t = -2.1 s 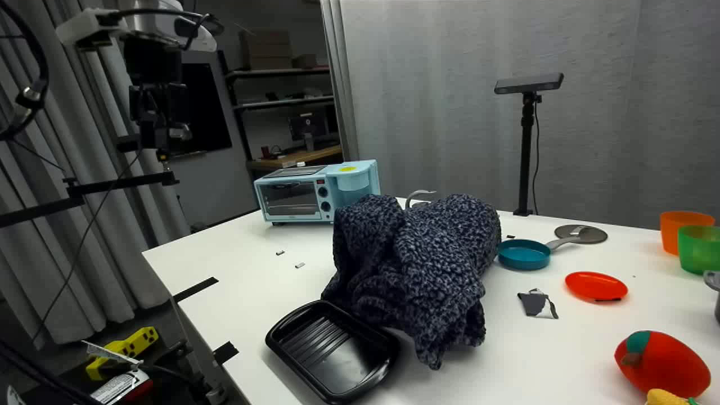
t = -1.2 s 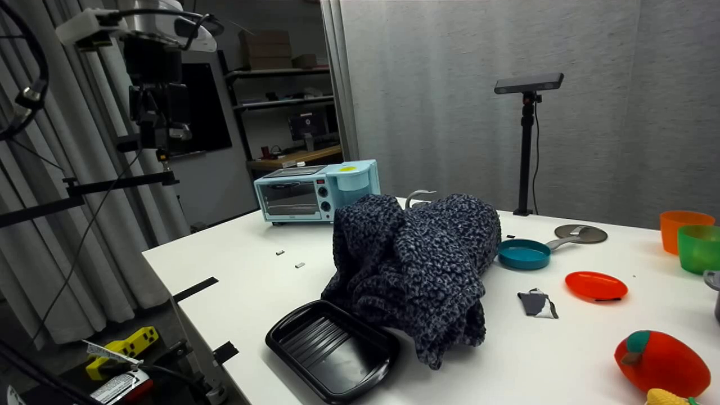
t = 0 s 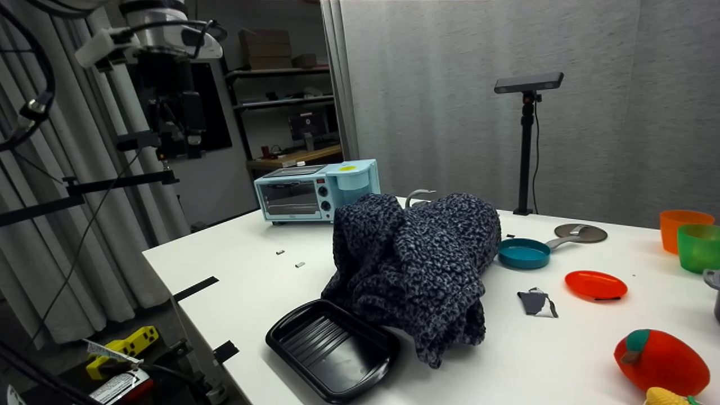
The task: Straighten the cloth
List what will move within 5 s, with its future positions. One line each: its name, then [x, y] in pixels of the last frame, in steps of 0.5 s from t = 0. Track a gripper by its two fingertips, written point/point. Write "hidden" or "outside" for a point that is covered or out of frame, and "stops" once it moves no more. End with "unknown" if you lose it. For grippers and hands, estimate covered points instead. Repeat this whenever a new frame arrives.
gripper: [195, 157]/[173, 157] [208, 180]/[187, 179] [220, 178]/[200, 178] [270, 165]/[250, 166] [276, 164]/[256, 164] [313, 180]/[292, 176] [367, 193]/[342, 189] [396, 207]/[368, 204] [386, 217]/[367, 215] [358, 207]/[356, 207] [311, 189]/[310, 189]

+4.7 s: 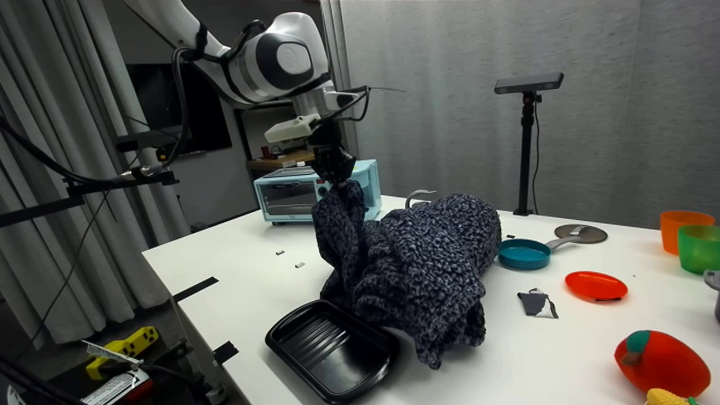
dark blue speckled cloth: [408, 269] [399, 268] [404, 276] [404, 276] [404, 276] [404, 276] [404, 276] [404, 276] [404, 276] [402, 271] [395, 259]
gripper: [343, 198]/[342, 198] [300, 191]/[300, 191] [293, 197]/[280, 197] [314, 185]/[287, 185] [369, 186]/[337, 187] [388, 184]/[355, 186] [399, 204]/[365, 203] [419, 231]/[383, 226] [426, 251]/[399, 245] [406, 227]/[401, 226] [355, 184]/[354, 184]

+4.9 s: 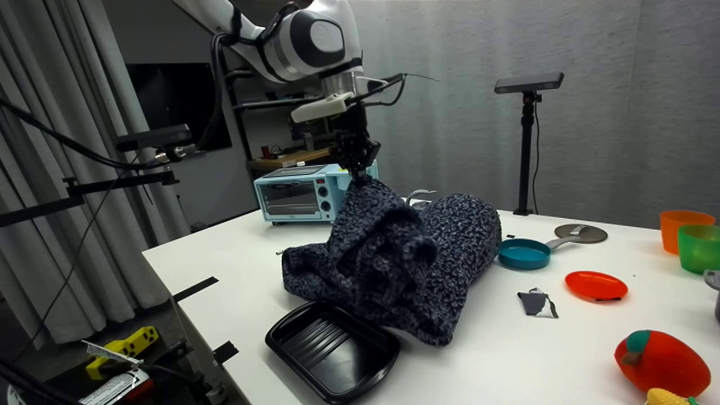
gripper: [362, 188]/[361, 188] [321, 169]/[320, 170] [297, 166]/[296, 165] [305, 162]/[291, 160] [350, 166]/[319, 163] [392, 203]/[358, 197] [401, 243]/[368, 231] [428, 260]/[394, 245] [400, 245]/[370, 233] [355, 247]/[330, 233] [331, 261]/[310, 244]

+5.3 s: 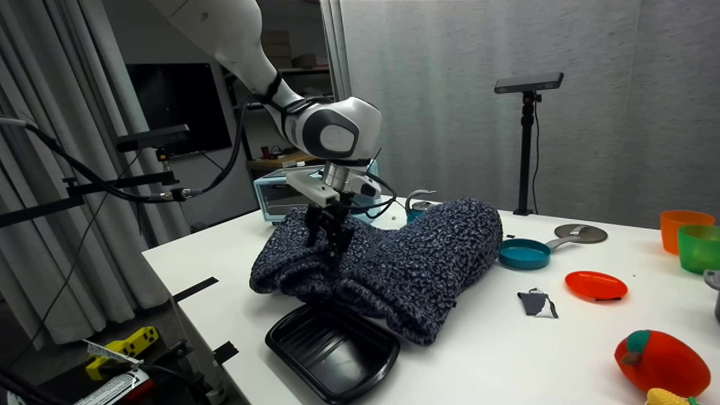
dark blue speckled cloth: [386, 264] [386, 264] [384, 261] [379, 258] [379, 260] [382, 266] [382, 266] [382, 266] [382, 266] [376, 263] [363, 255]
gripper: [328, 265]/[310, 249] [321, 245]/[315, 240] [294, 199]/[293, 198] [265, 167]/[264, 166] [273, 171]/[260, 169] [286, 185]/[260, 180] [286, 233]/[261, 224] [302, 268]/[279, 255] [294, 272]/[284, 265] [271, 246]/[270, 245] [246, 189]/[245, 188]

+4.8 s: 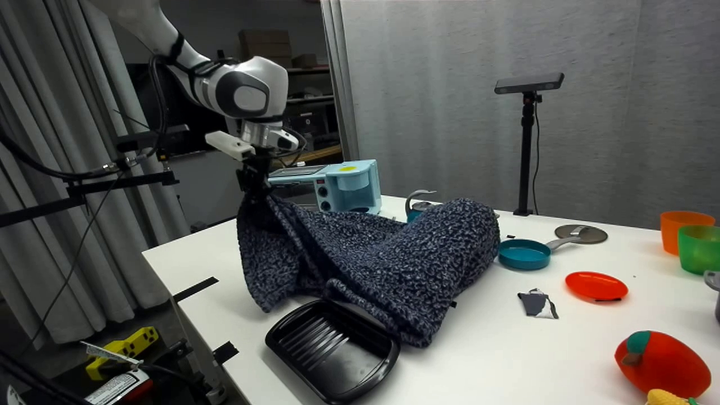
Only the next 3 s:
dark blue speckled cloth: [368, 260] [357, 248] [363, 257] [369, 262] stops
gripper: [253, 213]/[252, 212] [246, 161]/[245, 161] [262, 186]/[262, 186] [268, 245]/[263, 241] [279, 247]/[264, 238] [281, 213]/[261, 207] [275, 179]/[255, 176]

